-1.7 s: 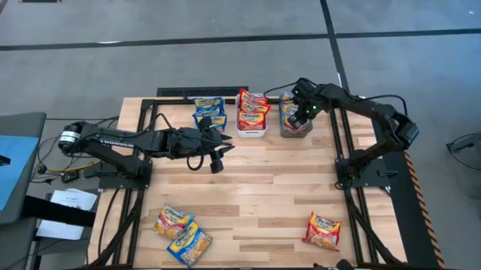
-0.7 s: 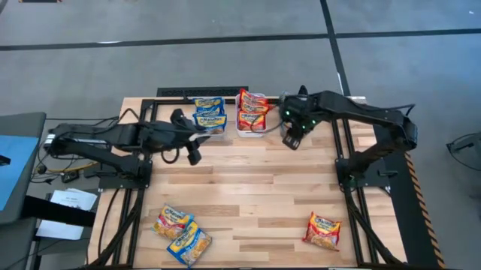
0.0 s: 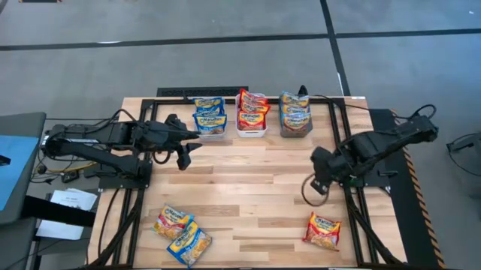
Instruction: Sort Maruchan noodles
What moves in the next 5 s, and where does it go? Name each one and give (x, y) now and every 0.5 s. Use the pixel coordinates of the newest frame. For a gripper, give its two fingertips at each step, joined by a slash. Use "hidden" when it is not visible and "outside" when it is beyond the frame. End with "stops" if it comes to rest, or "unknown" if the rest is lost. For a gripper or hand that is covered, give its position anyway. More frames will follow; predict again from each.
red noodle packet: (322, 232) (322, 232) (322, 232) (322, 232) (322, 232) (322, 231) (307, 216) (280, 189) (258, 158) (250, 137) (249, 121)
robot's left gripper: (200, 137)/(202, 144) (200, 139)/(203, 146) (201, 148)/(203, 155) stops
robot's right gripper: (316, 181)/(320, 175) (326, 207)/(331, 198) (330, 237)/(334, 226) (325, 245)/(330, 234) (323, 240)/(328, 232) (322, 236)/(322, 236) (310, 225)/(310, 225) (282, 194)/(282, 194) (259, 164)/(259, 164) (251, 143)/(251, 143) (250, 125)/(250, 125)

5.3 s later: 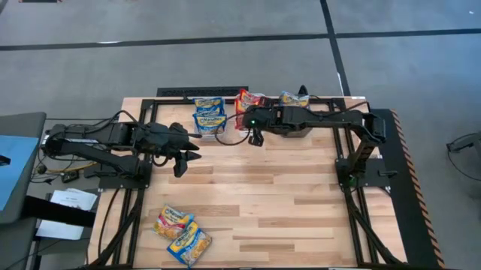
robot's right gripper: (252, 119)/(252, 118) (259, 107)/(259, 107) (258, 113)/(258, 113) (257, 118)/(257, 118) (258, 118)/(259, 117) (257, 120)/(259, 116) (255, 125)/(257, 122) (251, 128)/(254, 125) (256, 124)/(259, 122) (264, 123)/(268, 121) (260, 125)/(263, 122)

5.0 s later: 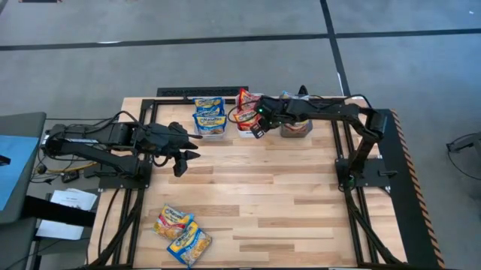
robot's left gripper: (199, 148)/(200, 155) (199, 148)/(200, 155) (199, 148)/(200, 155) (199, 148)/(200, 155) (199, 148)/(200, 155) (196, 152)/(198, 159) (192, 161)/(193, 168) (186, 169)/(188, 175) (176, 182)/(178, 188) (170, 205)/(172, 212) (171, 228)/(172, 235)
robot's right gripper: (260, 125)/(263, 122) (259, 129)/(262, 127) (261, 129)/(265, 127) (257, 130)/(261, 128) (255, 125)/(258, 123) (258, 141)/(261, 138) (262, 160)/(264, 156) (261, 170)/(263, 166) (263, 185)/(266, 181) (265, 206)/(268, 202) (262, 216)/(264, 212)

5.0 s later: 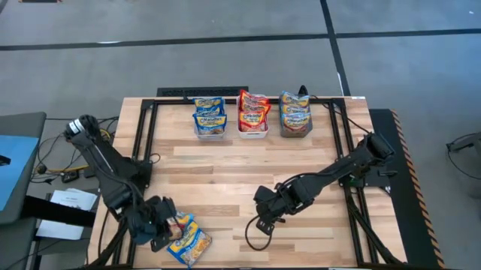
light blue and pink noodle packet: (173, 224) (173, 224) (173, 224) (173, 224) (174, 223) (177, 216) (181, 210) (184, 203) (189, 200) (193, 198) (195, 197)
robot's left gripper: (171, 228)/(172, 235) (171, 231)/(172, 240) (174, 228)/(175, 240) (173, 223)/(174, 234) (171, 217)/(172, 228) (172, 217)/(172, 220) (174, 212)/(174, 212) (184, 201)/(184, 201) (185, 201)/(185, 201) (189, 196)/(190, 200) (199, 198)/(202, 206)
robot's right gripper: (262, 216)/(264, 212) (261, 214)/(263, 210) (261, 214)/(263, 210) (261, 215)/(264, 210) (260, 216)/(262, 211) (258, 215)/(261, 210) (254, 214)/(256, 210) (250, 211)/(252, 206) (252, 195)/(254, 191) stops

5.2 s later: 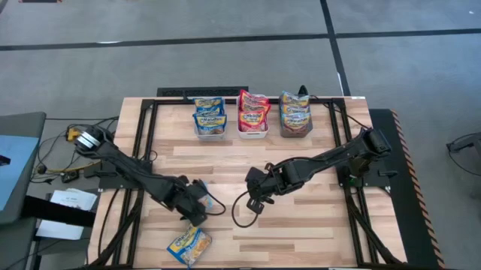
light blue and pink noodle packet: (195, 197) (198, 200) (200, 201) (209, 201) (225, 200) (237, 199) (241, 200) stops
robot's left gripper: (198, 198)/(202, 206) (198, 198)/(203, 205) (201, 201)/(201, 201) (209, 203)/(209, 203) (225, 202)/(225, 202) (236, 198)/(236, 198) stops
robot's right gripper: (251, 193)/(253, 189) (252, 197)/(254, 193) (252, 195)/(254, 190) (259, 184)/(261, 180) (277, 170)/(280, 166) (285, 189)/(288, 186) (265, 206)/(269, 203) (263, 190)/(266, 187) (268, 184)/(269, 183) (265, 183)/(267, 183) (259, 190)/(264, 190)

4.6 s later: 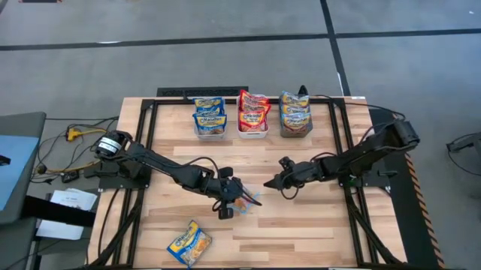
light blue and pink noodle packet: (241, 200) (241, 200) (241, 200) (240, 199) (240, 199) (240, 198) (242, 198) (246, 196) (250, 194) (255, 187) (265, 165)
robot's left gripper: (240, 197)/(240, 197) (239, 197)/(239, 197) (236, 196)/(236, 196) (232, 205)/(232, 205) (231, 205)/(231, 205) (230, 205)/(230, 205) (232, 208)/(232, 208) (235, 205)/(235, 205) (234, 205)/(234, 205) (231, 199)/(231, 199) (229, 169)/(229, 169)
robot's right gripper: (263, 184)/(266, 184) (258, 191)/(263, 191) (248, 192)/(253, 190) (245, 197)/(250, 193) (245, 198)/(251, 193) (247, 198)/(252, 194) (249, 198)/(255, 194) (251, 198)/(257, 195) (254, 198)/(254, 198) (261, 190)/(261, 190) (272, 168)/(272, 168)

